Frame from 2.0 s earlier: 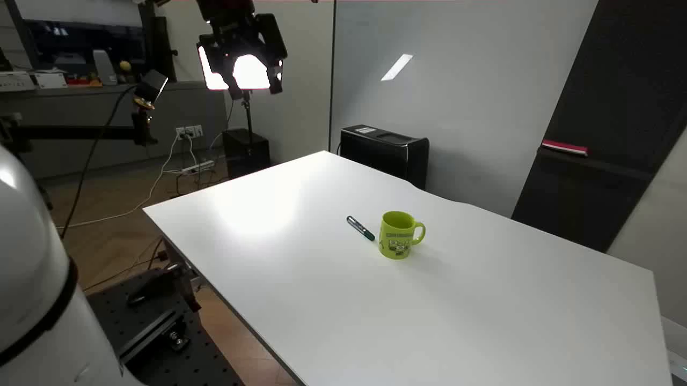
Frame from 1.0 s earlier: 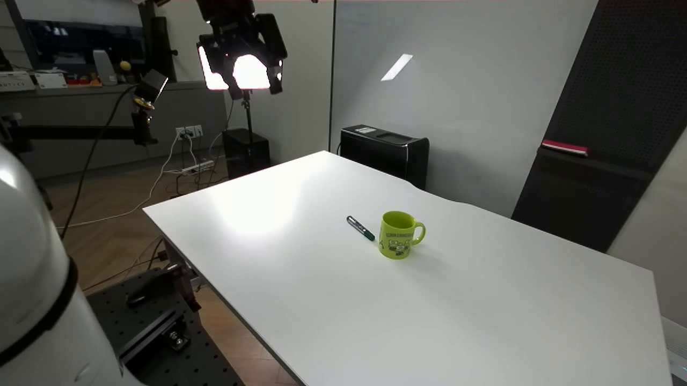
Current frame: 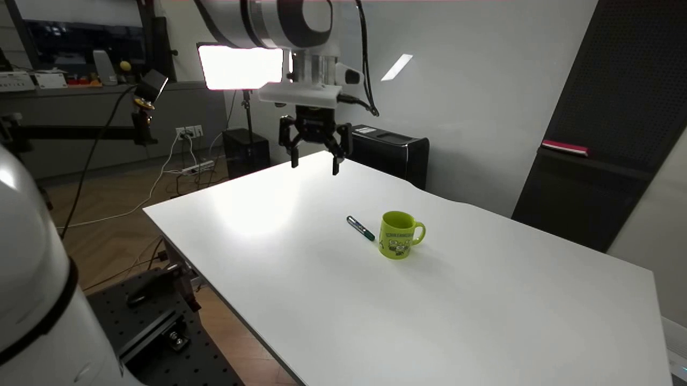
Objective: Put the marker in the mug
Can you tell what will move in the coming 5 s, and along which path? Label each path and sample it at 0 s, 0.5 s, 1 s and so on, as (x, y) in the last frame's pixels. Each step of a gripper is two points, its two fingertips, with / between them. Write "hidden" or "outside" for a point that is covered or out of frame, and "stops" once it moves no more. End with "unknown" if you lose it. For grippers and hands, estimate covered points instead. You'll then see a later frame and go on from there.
green-capped marker: (361, 228) (361, 228) (361, 228) (361, 228) (361, 228) (361, 228) (361, 228) (361, 228) (362, 229) (371, 222) (379, 198)
gripper: (333, 171)/(296, 165) (353, 183)/(318, 176) (371, 187)/(339, 184) (382, 191)/(354, 195) (375, 192)/(349, 197) (369, 203)/(344, 207) (364, 217)/(339, 220) (364, 226)/(341, 230) (362, 229)/(352, 231) (375, 225)/(369, 226) (382, 202)/(375, 202)

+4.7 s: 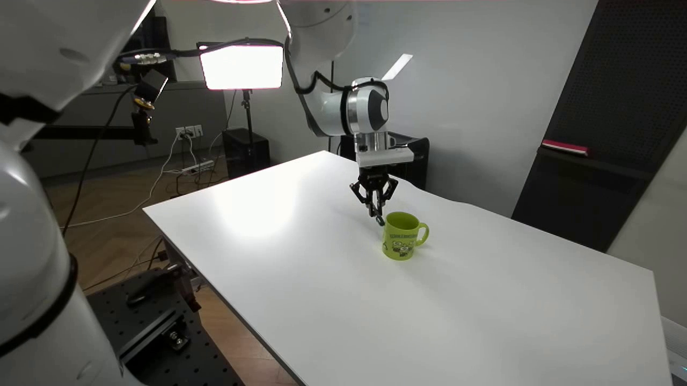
green-capped marker: (376, 212) (382, 185) (406, 183) (432, 183) (419, 187) (407, 191) (408, 195) (408, 200) (404, 209) stops
gripper: (379, 215)/(372, 216) (386, 189)/(379, 189) (407, 174)/(400, 175) (438, 179)/(430, 180) (432, 179)/(426, 181) (408, 188)/(402, 189) (411, 194)/(405, 195) (412, 198)/(406, 199) (408, 209)/(403, 209) stops

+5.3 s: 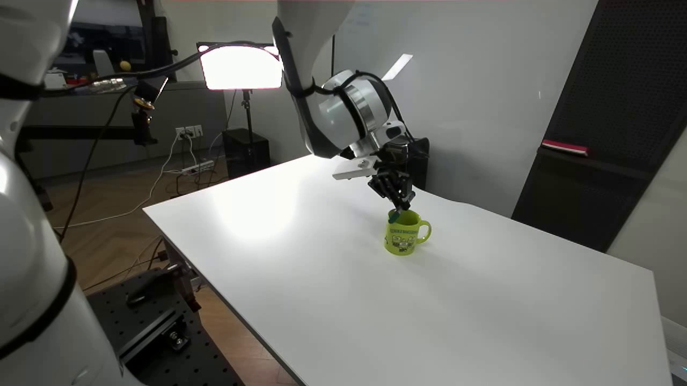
green-capped marker: (401, 207) (408, 197) (416, 193) (416, 200) (410, 209) (408, 214) (407, 218) (406, 221) stops
gripper: (406, 207)/(400, 207) (412, 196)/(406, 196) (421, 190)/(415, 190) (420, 198)/(415, 198) (414, 207)/(409, 207) (414, 211)/(405, 212) (425, 200)/(403, 204) (423, 170)/(397, 175) (401, 157)/(379, 164) (366, 153)/(348, 152) (354, 158)/(337, 152)

